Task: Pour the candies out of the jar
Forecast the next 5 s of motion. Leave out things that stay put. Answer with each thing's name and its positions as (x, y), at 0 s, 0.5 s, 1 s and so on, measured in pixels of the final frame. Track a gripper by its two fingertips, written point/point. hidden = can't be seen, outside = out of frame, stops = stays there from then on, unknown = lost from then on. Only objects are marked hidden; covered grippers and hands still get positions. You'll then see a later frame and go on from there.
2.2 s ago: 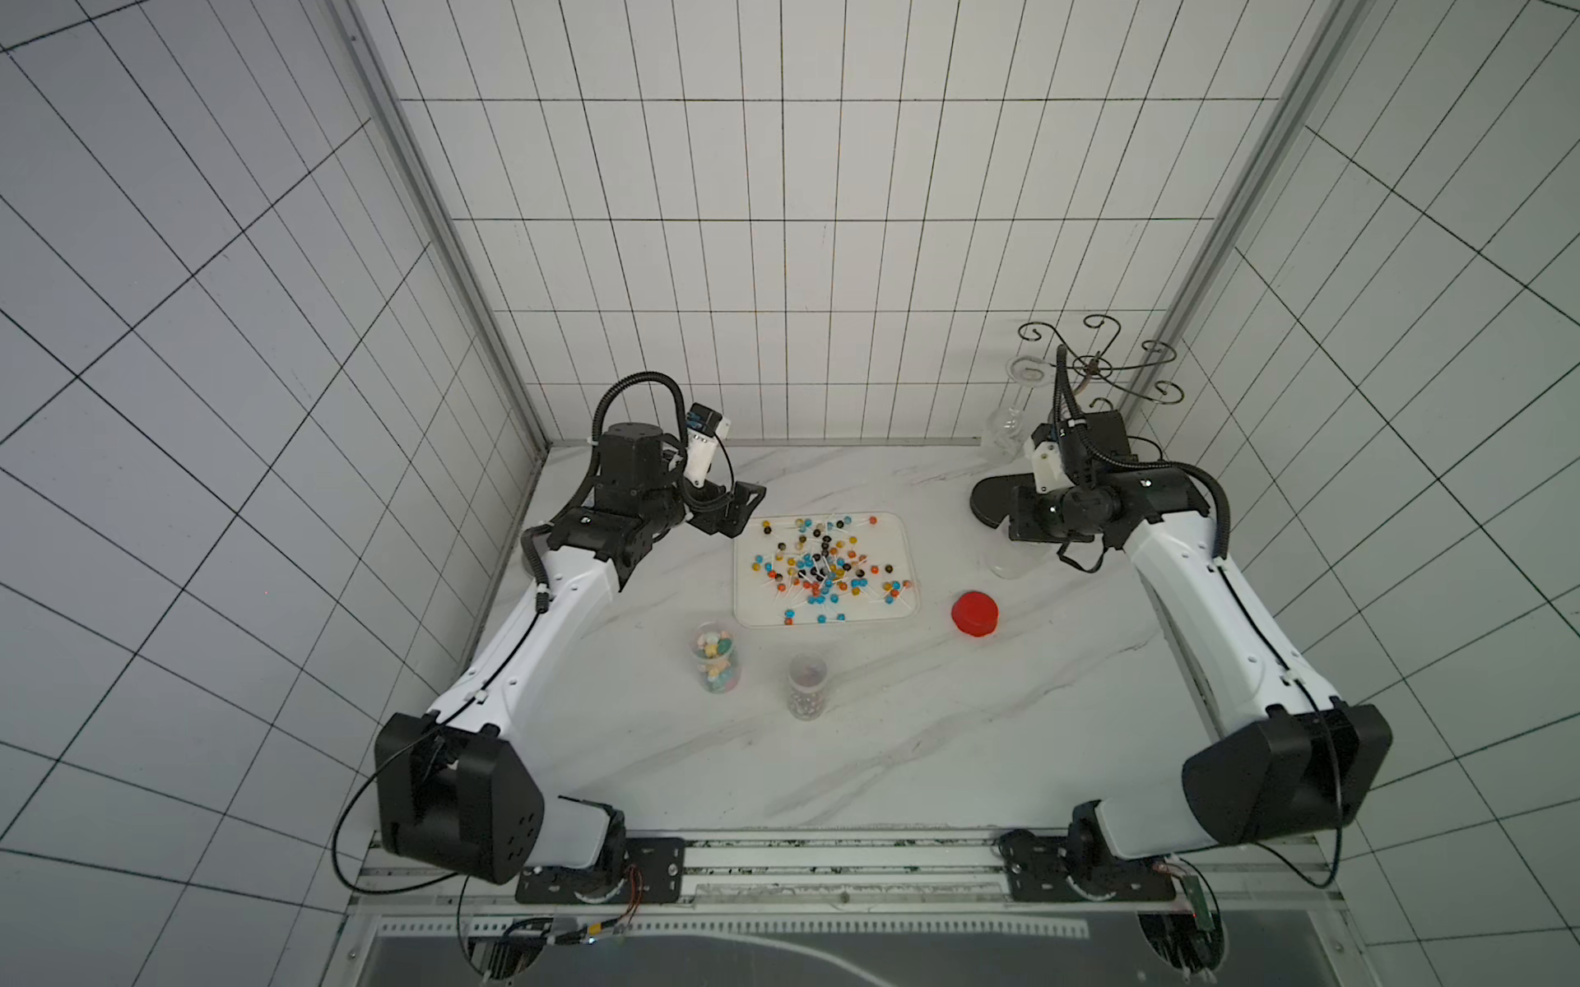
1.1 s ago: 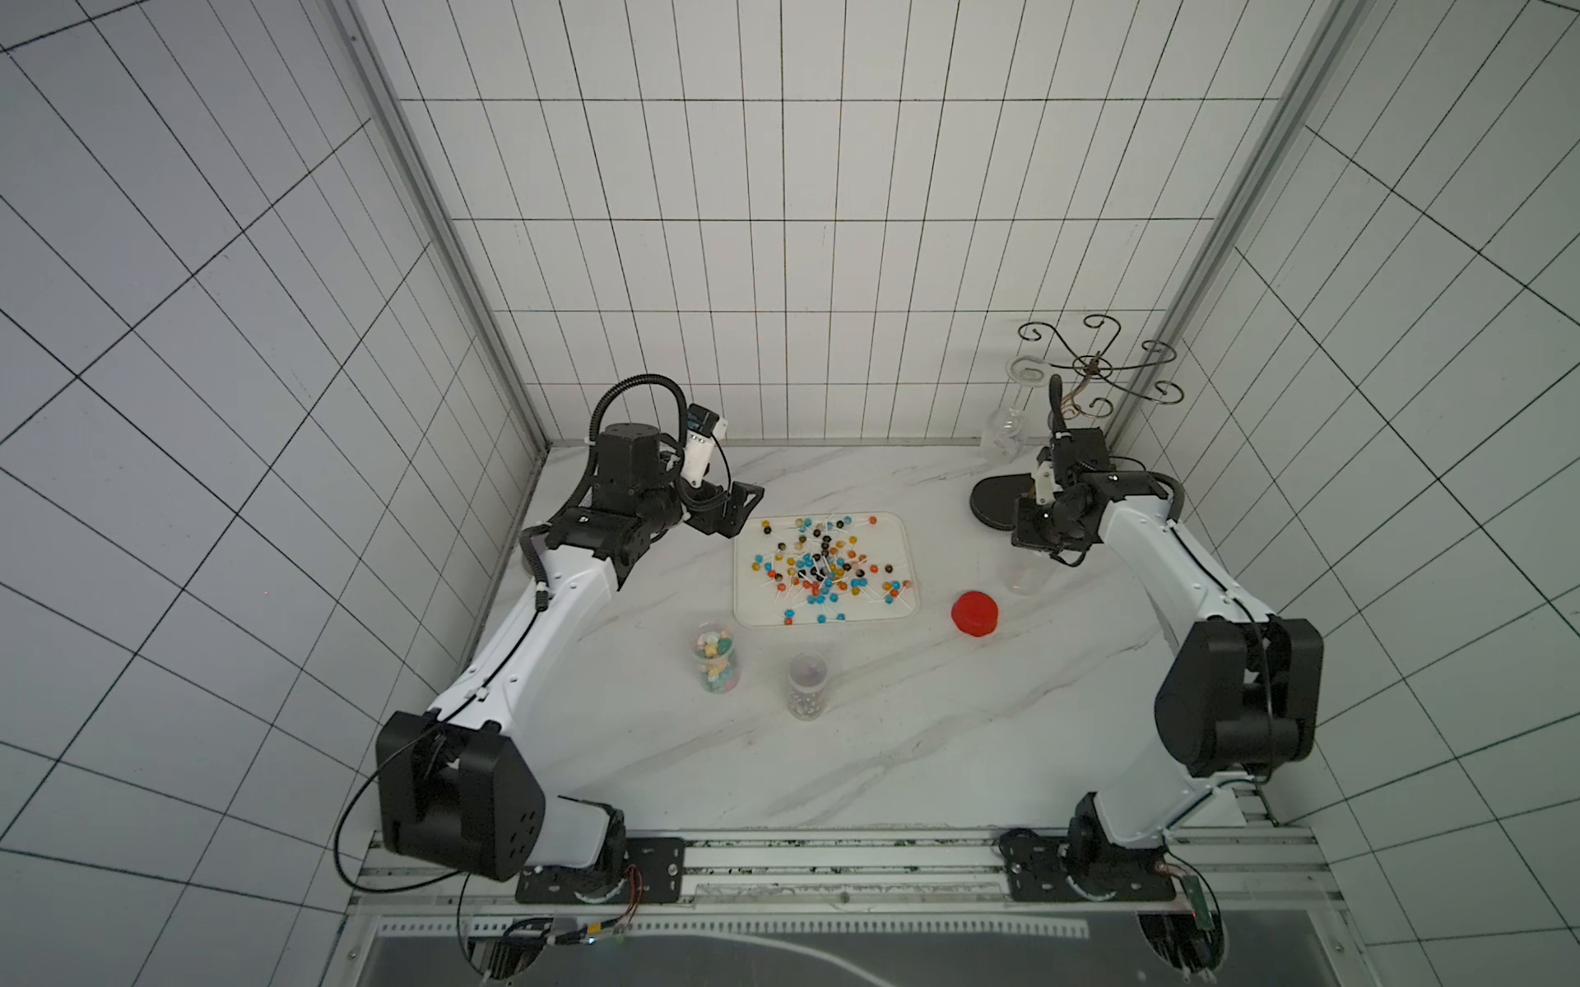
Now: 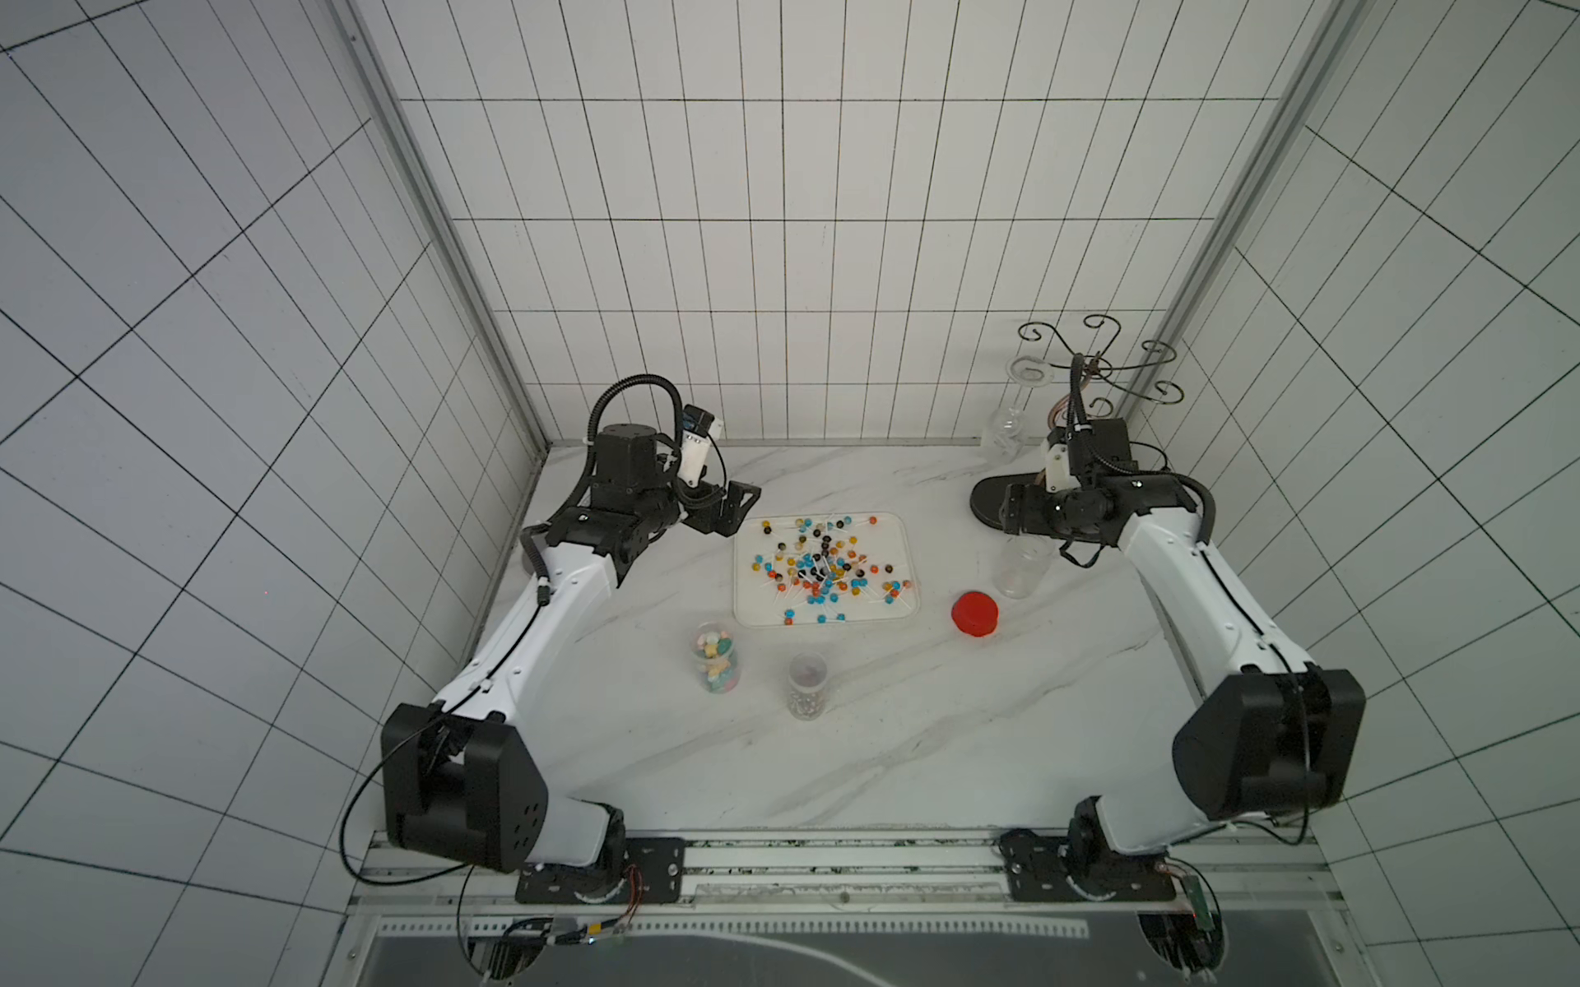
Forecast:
clear jar of swirl candies: (807, 686) (807, 686) (807, 686) (807, 686) (807, 686) (807, 686) (806, 687) (810, 677) (840, 632) (869, 587) (832, 558)
robot's left gripper: (708, 471)/(758, 492) (675, 477)/(728, 484) (663, 486)/(718, 484) (660, 487)/(715, 484) (663, 487)/(716, 485) (667, 489)/(720, 487) (667, 489)/(719, 488) (668, 490)/(720, 488) (676, 491)/(726, 492) (720, 497)/(755, 518) (772, 514)/(791, 556)
robot's right gripper: (1000, 514)/(1055, 521) (847, 595)/(894, 567) (813, 669)/(852, 631) (794, 691)/(829, 654) (795, 697)/(824, 665) (798, 702)/(828, 666) (792, 695)/(822, 659) (791, 684)/(816, 655) (805, 670)/(828, 646) (866, 566)/(892, 556) (852, 530)/(869, 525)

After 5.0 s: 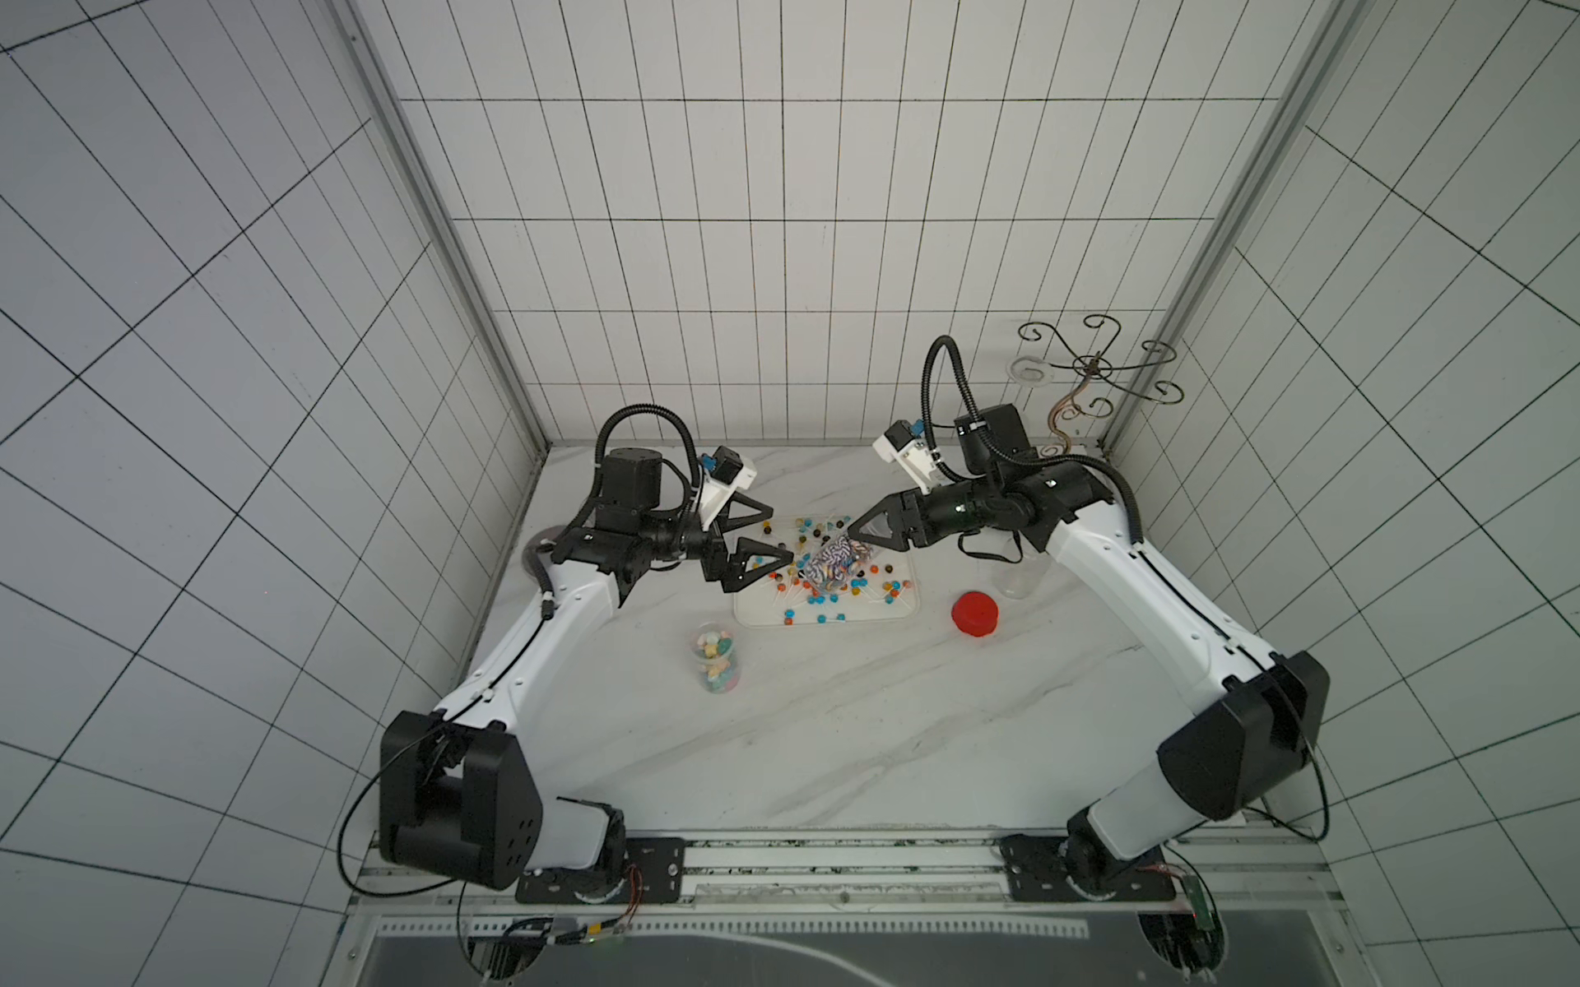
clear jar of swirl candies: (832, 558) (817, 547) (802, 543) (797, 540) (797, 540) (814, 543) (820, 541) (820, 543) (817, 543) stops
robot's left gripper: (772, 514)/(791, 556) (789, 526)/(803, 571) (794, 535)/(804, 572) (796, 541)/(802, 565) (790, 536)/(800, 560) stops
robot's right gripper: (852, 530)/(869, 525) (829, 519)/(842, 514) (813, 514)/(826, 510) (810, 513)/(822, 510) (810, 509)/(827, 505) (869, 485)/(878, 490) (860, 519)/(869, 526) (834, 538)/(844, 546) (833, 533)/(841, 539) (833, 530)/(840, 533) (837, 522)/(841, 516)

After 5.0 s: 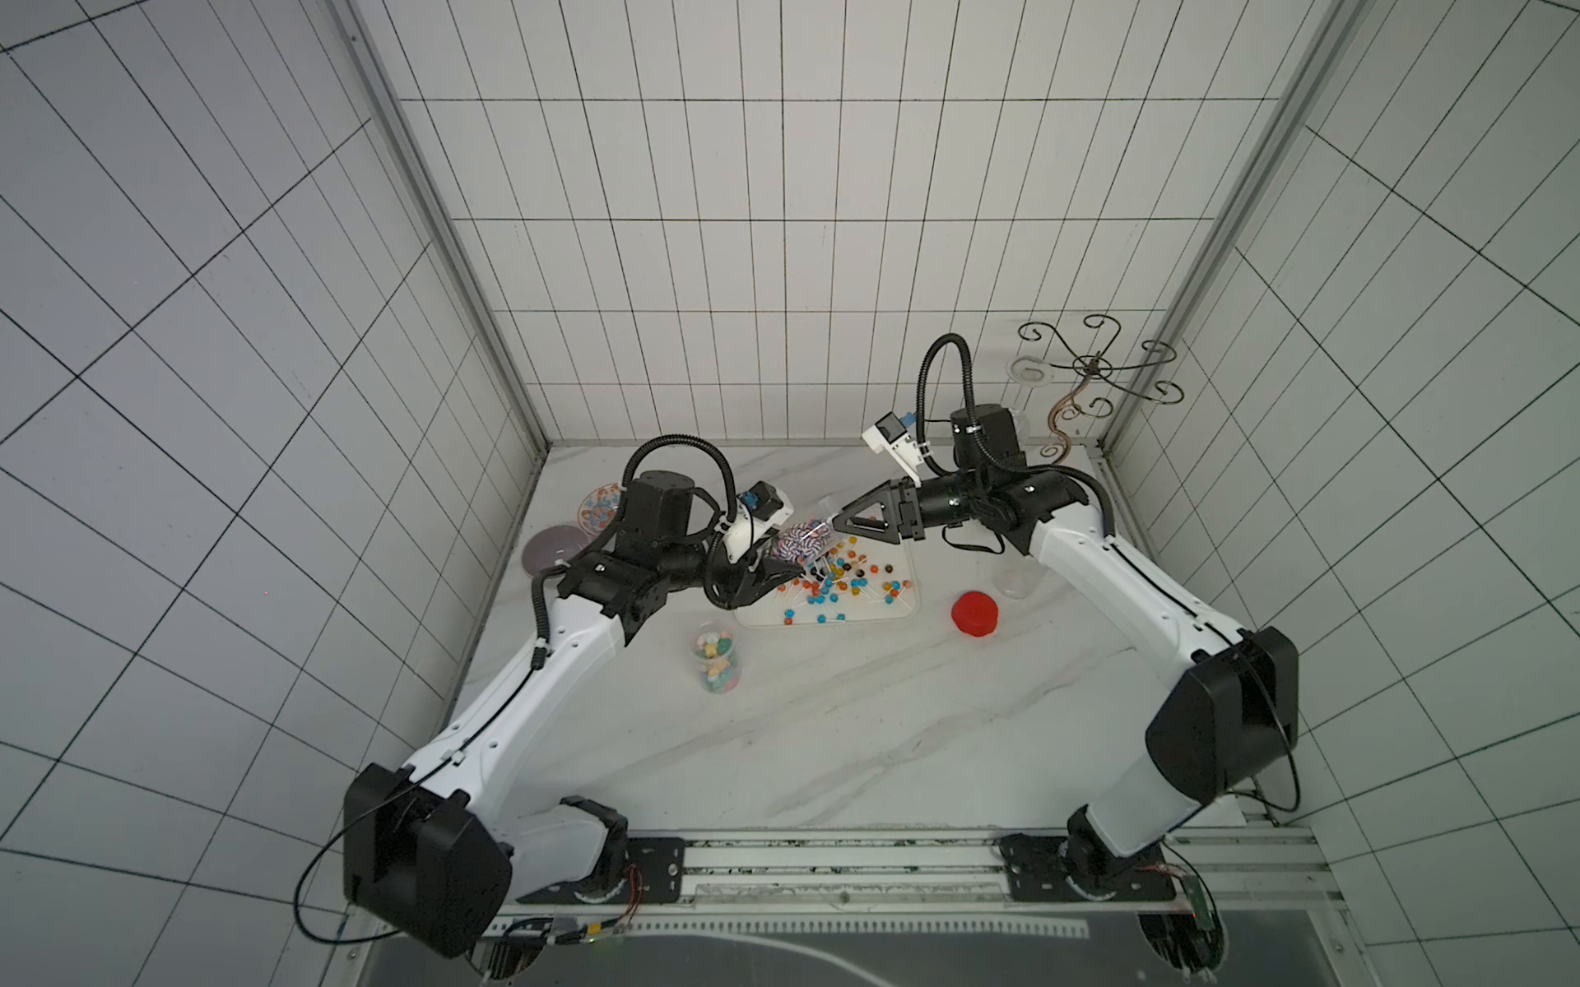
robot's right gripper: (837, 522)/(841, 516) (847, 539)/(845, 521) (852, 548)/(848, 527) (851, 549)/(848, 523) (882, 494)/(889, 499) (872, 513)/(879, 529) (851, 534)/(859, 549) (843, 528)/(849, 538) (843, 525)/(848, 532) (849, 524)/(851, 518) (860, 542)/(856, 523)

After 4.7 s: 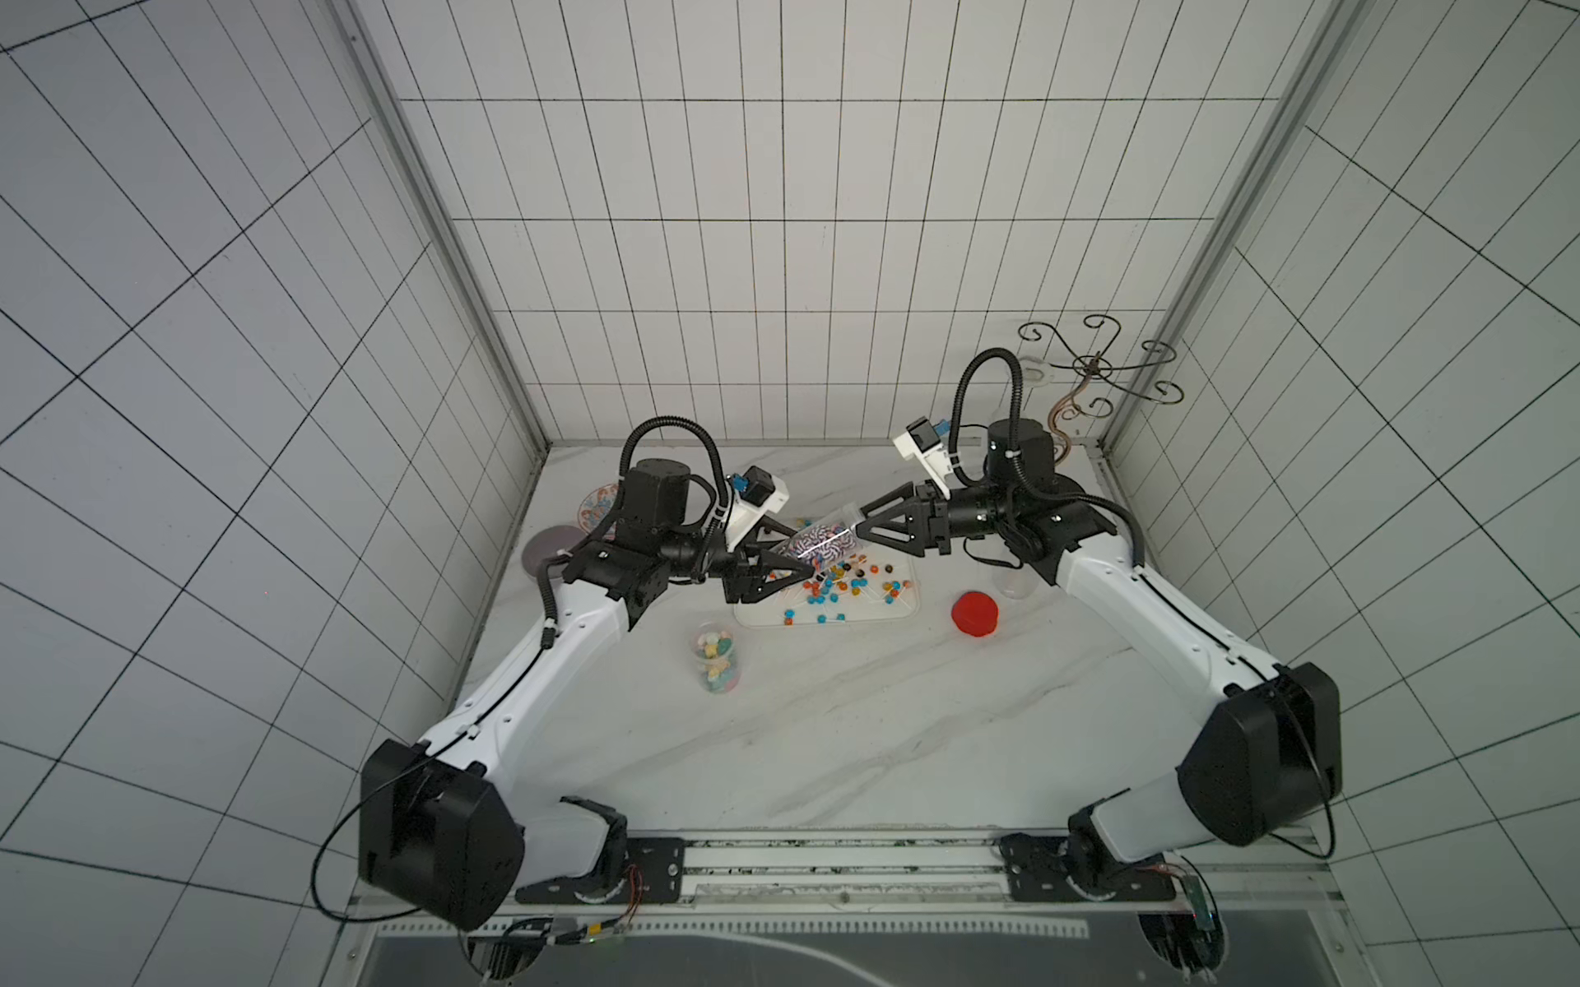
clear jar of swirl candies: (822, 540) (828, 540) (829, 562) (817, 649) stops
robot's left gripper: (802, 540)/(812, 569) (799, 530)/(802, 556) (800, 524)/(801, 553) (798, 520)/(799, 549) (788, 516)/(804, 544) (804, 560)/(831, 600) (803, 589)/(834, 634) (808, 581)/(841, 629) (800, 583)/(835, 630) (787, 589)/(828, 635) (798, 601)/(839, 648)
robot's right gripper: (856, 531)/(855, 518) (864, 548)/(858, 527) (879, 540)/(872, 519) (893, 528)/(892, 510) (892, 550)/(904, 542) (924, 581)/(950, 582) (935, 588)/(964, 589) (928, 577)/(967, 578) (919, 545)/(959, 545) (887, 582)/(922, 577) (878, 652)/(910, 648)

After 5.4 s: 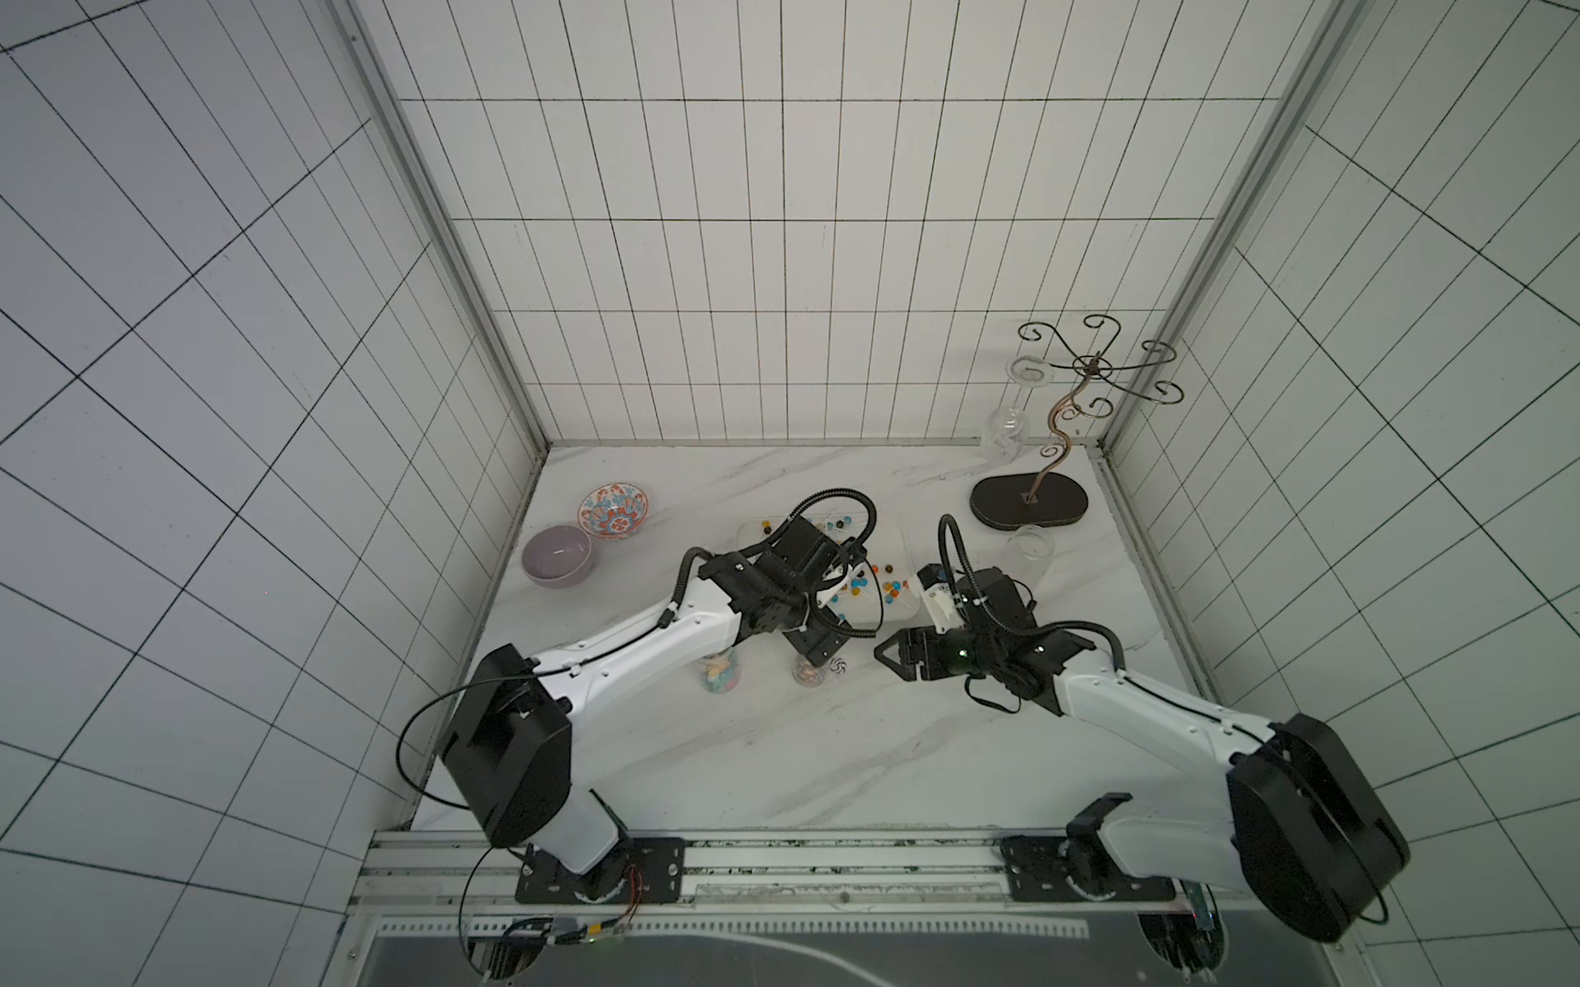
robot's left gripper: (798, 593)/(840, 640) (799, 610)/(840, 659) (803, 622)/(846, 667) (801, 629)/(837, 666) (798, 635)/(823, 658) (792, 632)/(820, 649) (777, 637)/(807, 649) (779, 634)/(810, 642) (772, 625)/(803, 633) (778, 587)/(810, 594) (787, 561)/(818, 569)
robot's right gripper: (874, 654)/(906, 650) (871, 655)/(902, 652) (869, 672)/(896, 671) (861, 677)/(887, 675) (848, 690)/(871, 687) (848, 692)/(871, 688) (848, 693)/(871, 689) (848, 692)/(872, 688) (850, 693)/(873, 688) (854, 688)/(877, 684) (874, 668)/(898, 666)

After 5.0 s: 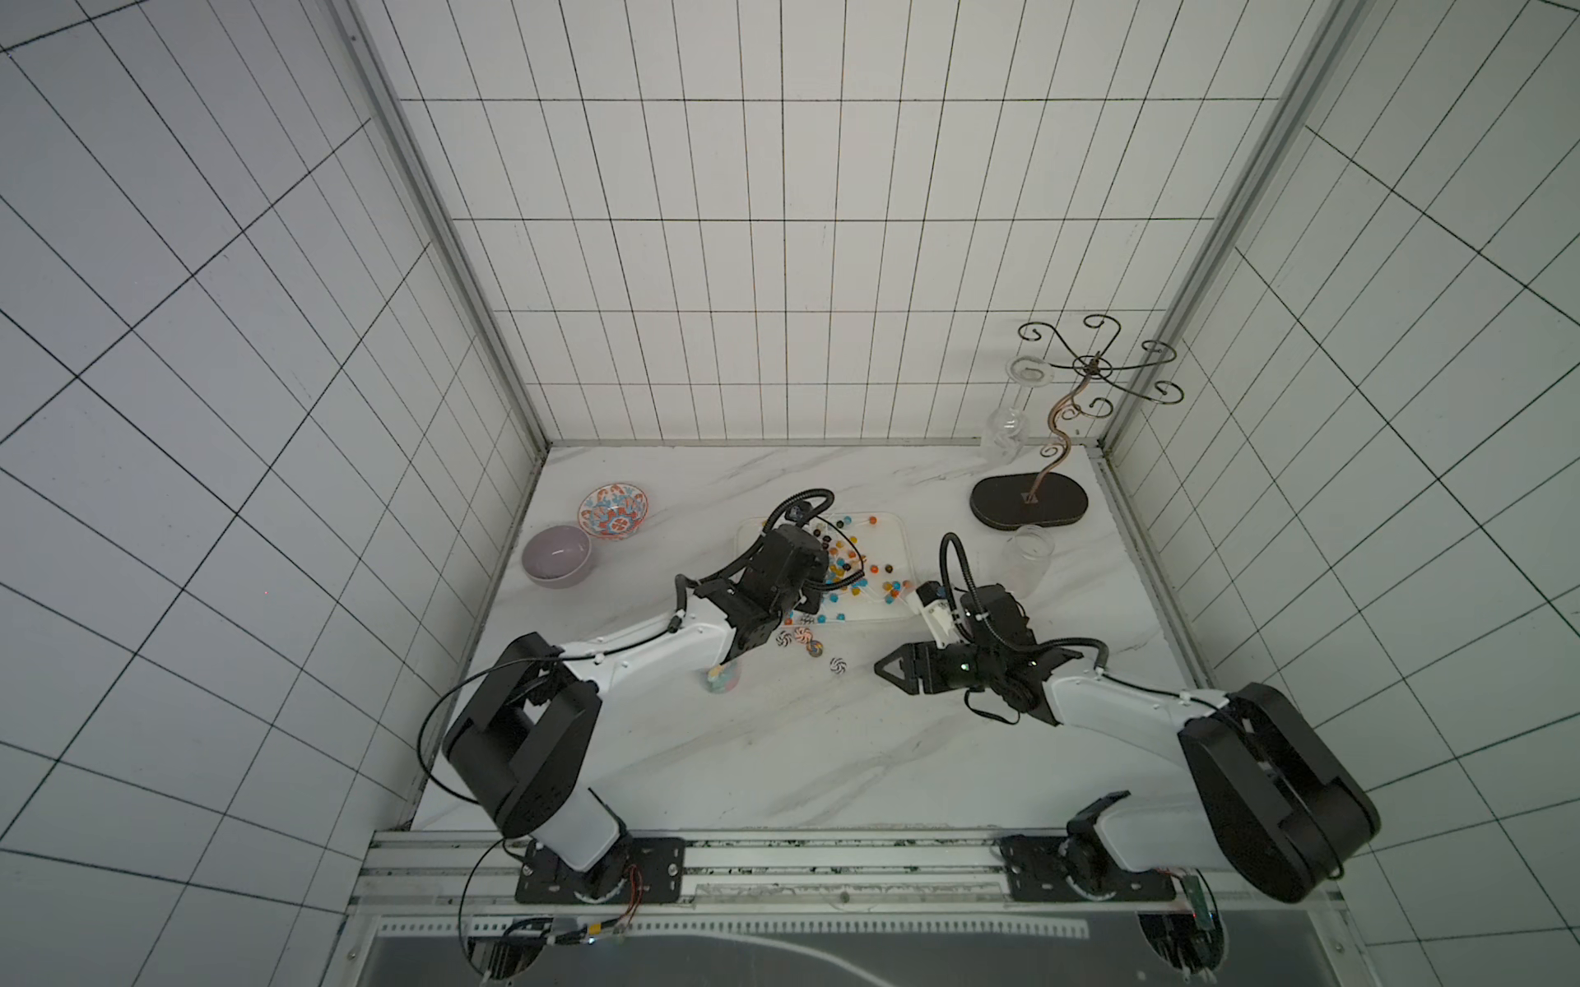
clear jar of swirl candies: hidden hidden hidden hidden (763, 547) (778, 534) (796, 529) (789, 525) (779, 521) (774, 526) (775, 543)
robot's left gripper: (789, 561)/(820, 569) (783, 578)/(814, 588) (778, 574)/(810, 584) (777, 569)/(806, 577) (713, 515)/(739, 510) (744, 526)/(761, 519) (754, 521)/(764, 514) (752, 514)/(762, 507) (752, 521)/(763, 515) (730, 531)/(747, 525) (747, 540)/(769, 540)
robot's right gripper: (875, 668)/(899, 665) (884, 658)/(908, 656) (886, 658)/(911, 656) (886, 658)/(911, 656) (888, 653)/(912, 652) (885, 627)/(909, 626) (869, 540)/(888, 545) (831, 523)/(845, 528) (835, 520)/(849, 525) (854, 512)/(871, 515) (858, 526)/(877, 529)

